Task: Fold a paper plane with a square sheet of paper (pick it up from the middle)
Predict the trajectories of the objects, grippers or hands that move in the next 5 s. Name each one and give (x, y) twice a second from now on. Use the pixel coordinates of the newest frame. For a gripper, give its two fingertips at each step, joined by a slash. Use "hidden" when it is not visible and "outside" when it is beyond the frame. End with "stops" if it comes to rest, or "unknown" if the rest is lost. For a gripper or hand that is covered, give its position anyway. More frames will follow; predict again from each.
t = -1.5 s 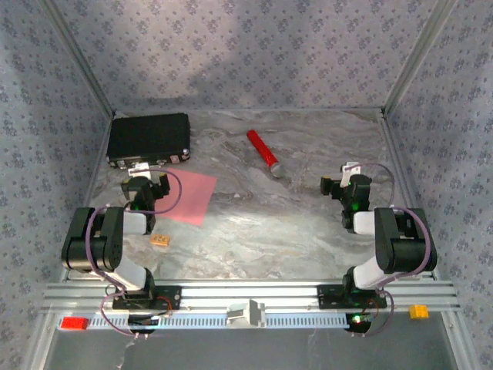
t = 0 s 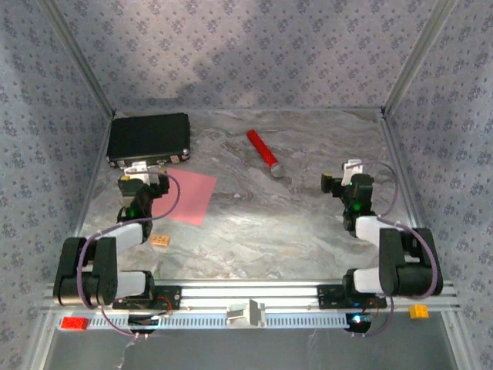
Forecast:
pink square paper sheet: (183, 197) (184, 197) (185, 197) (191, 199) (219, 209) (225, 211) (236, 215) (244, 221) stops
robot's left gripper: (132, 176)/(159, 172) (141, 177)/(165, 167) (178, 188)/(197, 180) (192, 197)/(210, 189) (225, 209)/(244, 199) (214, 208)/(236, 204) (224, 213)/(245, 208) (231, 218)/(256, 214) (234, 215)/(258, 216) (234, 218)/(258, 220) (233, 218)/(258, 221)
robot's right gripper: (328, 174)/(355, 174) (321, 164)/(342, 173) (297, 181)/(316, 189) (292, 189)/(312, 198) (296, 200)/(314, 212) (292, 203)/(311, 213) (292, 203)/(311, 214) (296, 200)/(315, 212) (301, 197)/(319, 210) (299, 199)/(317, 212) (299, 200)/(317, 213)

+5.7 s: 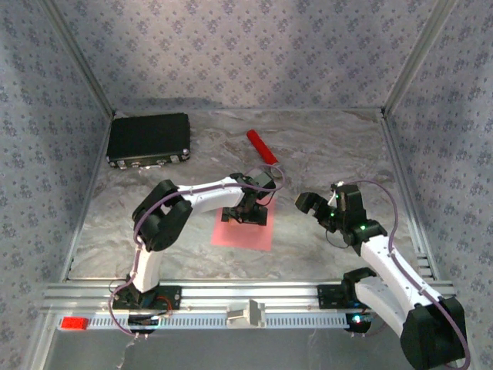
pink square paper sheet: (244, 221) (244, 221) (245, 221) (247, 220) (252, 219) (261, 216) (270, 213) (269, 216) (265, 218) stops
robot's left gripper: (232, 220)/(257, 222) (232, 220)/(257, 223) (234, 221)/(257, 223) (240, 220)/(251, 221) (248, 212)/(257, 212) (256, 209)/(262, 206) (266, 213)/(271, 209) (260, 219)/(266, 215) (254, 221)/(266, 216) (247, 221)/(261, 217) (246, 220)/(260, 217)

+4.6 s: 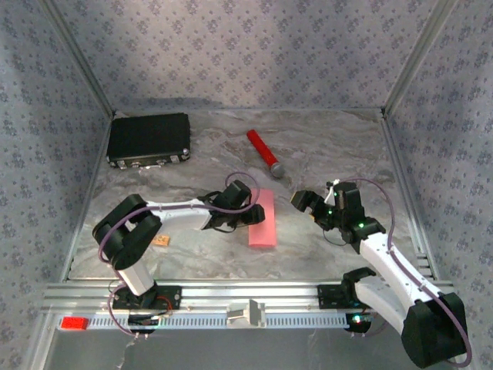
robot's right gripper: (293, 200)/(309, 213) (291, 202)/(307, 215) (289, 208)/(303, 219) (284, 214)/(289, 218) (274, 217)/(275, 218) (269, 220)/(270, 220) (270, 221)/(270, 221) (270, 221)/(270, 221) (270, 221)/(270, 222) (274, 211)/(276, 213) (297, 211)/(299, 213)

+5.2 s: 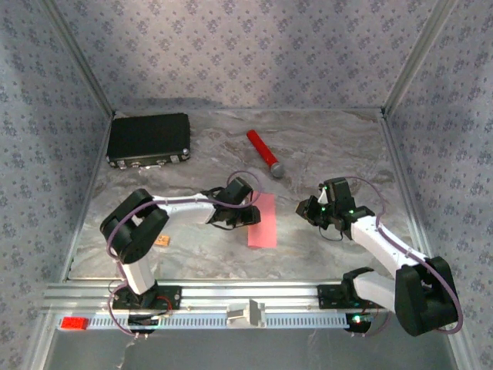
robot's right gripper: (297, 211)/(299, 213) (297, 211)/(300, 213) (297, 212)/(299, 215) (296, 213)/(299, 215) (294, 213)/(297, 215) (291, 216)/(294, 217) (289, 217)/(292, 219) (278, 216)/(278, 216) (270, 216)/(270, 216) (267, 220)/(267, 220) (272, 219)/(272, 219)

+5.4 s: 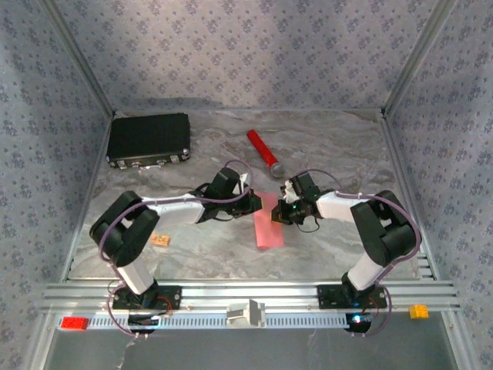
robot's left gripper: (262, 206)/(263, 206) (265, 212)/(265, 212) (259, 219)/(259, 219) (262, 213)/(262, 213) (259, 213)/(259, 213) (258, 209)/(258, 209) (259, 205)/(259, 205) (260, 205)/(260, 205) (259, 201)/(259, 201) (256, 196)/(256, 196) (255, 192)/(255, 192)

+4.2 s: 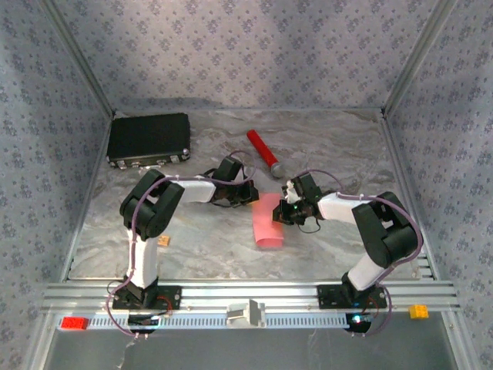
robot's left gripper: (257, 199)/(258, 199) (256, 194)/(256, 194) (253, 190)/(253, 190) (251, 184)/(251, 184) (264, 218)/(264, 218) (260, 224)/(260, 224) (261, 221)/(261, 221) (259, 229)/(259, 229) (264, 227)/(264, 227) (262, 234)/(262, 234) (262, 234)/(262, 234)

